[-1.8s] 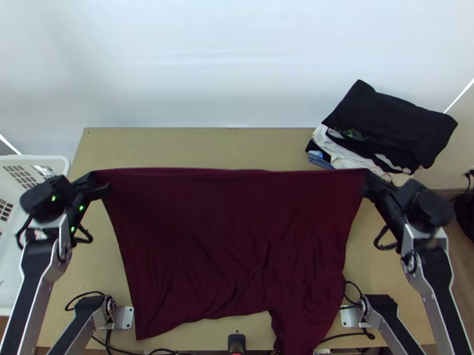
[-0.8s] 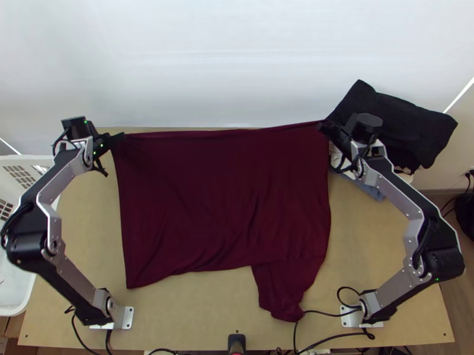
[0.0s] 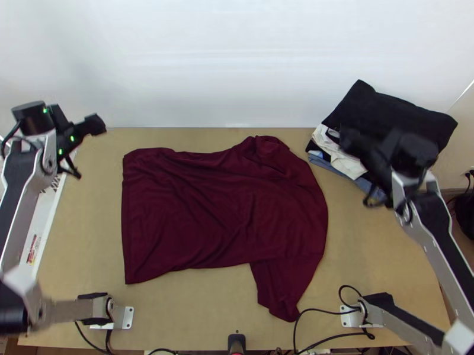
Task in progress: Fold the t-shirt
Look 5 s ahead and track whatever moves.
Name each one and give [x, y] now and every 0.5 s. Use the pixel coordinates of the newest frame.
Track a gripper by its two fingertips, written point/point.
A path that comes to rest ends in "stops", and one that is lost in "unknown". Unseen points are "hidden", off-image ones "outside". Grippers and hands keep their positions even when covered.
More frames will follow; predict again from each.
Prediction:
maroon t-shirt: [225, 212] [225, 212] [225, 212] [225, 212] [225, 212] [225, 212] [225, 212] [225, 212] [227, 197] [227, 174] [224, 131]
robot's left gripper: [90, 122]/[90, 122] [92, 163]/[92, 163] [89, 170]/[89, 170] [89, 171]/[89, 171] [111, 208]/[111, 208] [120, 270]/[120, 270] [126, 280]/[126, 280] [132, 275]/[132, 275] [124, 238]/[124, 238] [89, 173]/[123, 182] [28, 108]/[68, 99]
robot's right gripper: [352, 133]/[352, 133] [336, 220]/[336, 220] [324, 251]/[324, 251] [317, 256]/[317, 256] [317, 250]/[317, 250] [318, 249]/[318, 249] [318, 249]/[318, 249] [318, 248]/[318, 248] [330, 220]/[330, 220] [356, 150]/[356, 150] [382, 57]/[382, 57]

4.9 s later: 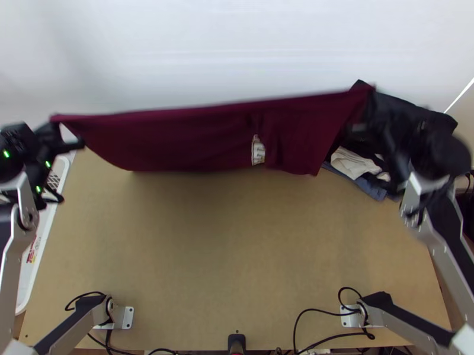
maroon t-shirt: [226, 136] [218, 110] [226, 69] [253, 150] [230, 248] [230, 250] [230, 242] [228, 232] [227, 221] [226, 217] [226, 222]
robot's left gripper: [37, 119]/[76, 113] [6, 70]/[45, 55] outside/[9, 18] outside outside [71, 198]/[97, 192] [91, 178]/[112, 170] [107, 159]/[107, 159] [99, 152]/[122, 143] [107, 167]/[128, 156] [116, 180]/[116, 180]
robot's right gripper: [374, 81]/[374, 81] [364, 11]/[403, 14] outside outside [466, 119]/outside [359, 163]/[384, 167] [325, 158]/[346, 164] [315, 133]/[331, 138] [302, 119]/[323, 126] [302, 130]/[323, 138] [301, 148]/[322, 157]

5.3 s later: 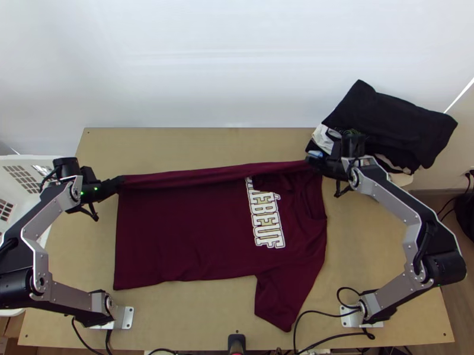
robot's left gripper: [108, 194]/[128, 182] [116, 195]/[116, 195] [107, 202]/[107, 202] [103, 196]/[103, 196] [104, 196]/[104, 196] [107, 204]/[107, 204] [101, 253]/[101, 253] [115, 284]/[115, 284] [115, 283]/[115, 283] [117, 281]/[117, 281] [109, 262]/[130, 277]
robot's right gripper: [301, 159]/[322, 168] [313, 178]/[313, 178] [325, 201]/[325, 201] [318, 250]/[318, 250] [320, 268]/[320, 268] [312, 262]/[312, 262] [310, 259]/[310, 259] [311, 259]/[311, 259] [311, 259]/[311, 259] [314, 263]/[314, 263] [318, 261]/[318, 261]

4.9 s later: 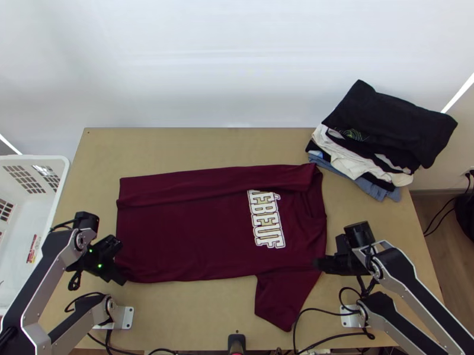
maroon t-shirt: [227, 227] [229, 226] [231, 220] [229, 212] [227, 203] [226, 196] [226, 191] [225, 191] [225, 191] [218, 191] [211, 191]
robot's left gripper: [108, 266]/[129, 281] [107, 251]/[129, 264] [103, 236]/[126, 248] [103, 213]/[123, 220] [103, 197]/[127, 201] [105, 187]/[129, 188] [114, 178]/[114, 178] [109, 169]/[109, 169] [116, 194]/[116, 194] [127, 194]/[127, 194] [144, 192]/[144, 192]
robot's right gripper: [318, 264]/[318, 264] [318, 248]/[318, 248] [320, 233]/[320, 233] [316, 204]/[316, 204] [309, 173]/[309, 173] [305, 156]/[305, 156] [301, 146]/[301, 146] [309, 124]/[309, 124] [325, 129]/[325, 129] [327, 129]/[327, 129] [329, 127]/[329, 127]

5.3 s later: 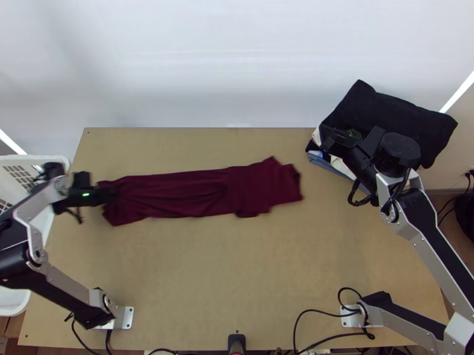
maroon t-shirt: [207, 192] [204, 190] [204, 188] [215, 188] [220, 189] [227, 190] stops
robot's left gripper: [115, 195]/[115, 195] [100, 191]/[100, 191] [155, 166]/[155, 166] [199, 167]/[199, 167] [224, 167]/[224, 167] [255, 169]/[255, 169] [252, 145]/[252, 145] [183, 110]/[183, 110] [153, 116]/[153, 116] [147, 117]/[147, 117] [138, 117]/[138, 117]
robot's right gripper: [331, 126]/[331, 126] [331, 128]/[331, 128] [333, 127]/[333, 127] [333, 126]/[333, 126] [333, 126]/[333, 126] [329, 131]/[329, 131] [301, 154]/[301, 154] [285, 162]/[285, 162] [280, 174]/[280, 174] [279, 180]/[279, 180] [263, 183]/[263, 183]

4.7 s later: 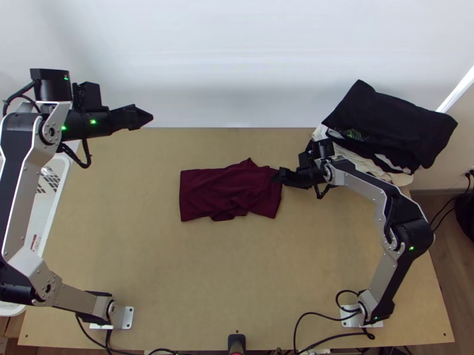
maroon t-shirt: [230, 191] [227, 191] [226, 188] [260, 158] [334, 95] [389, 48] [374, 64] [383, 77] [389, 95] [392, 108] [402, 117]
robot's left gripper: [143, 118]/[143, 118] [135, 117]/[135, 117] [128, 119]/[128, 119] [123, 122]/[123, 122] stops
robot's right gripper: [277, 181]/[277, 181] [249, 185]/[249, 185] [240, 180]/[240, 180] [265, 135]/[265, 135] [342, 65]/[342, 65] [409, 13]/[409, 13] [389, 27]/[389, 27] [412, 50]/[412, 50] [419, 75]/[419, 75] [426, 92]/[426, 92] [454, 107]/[454, 107]

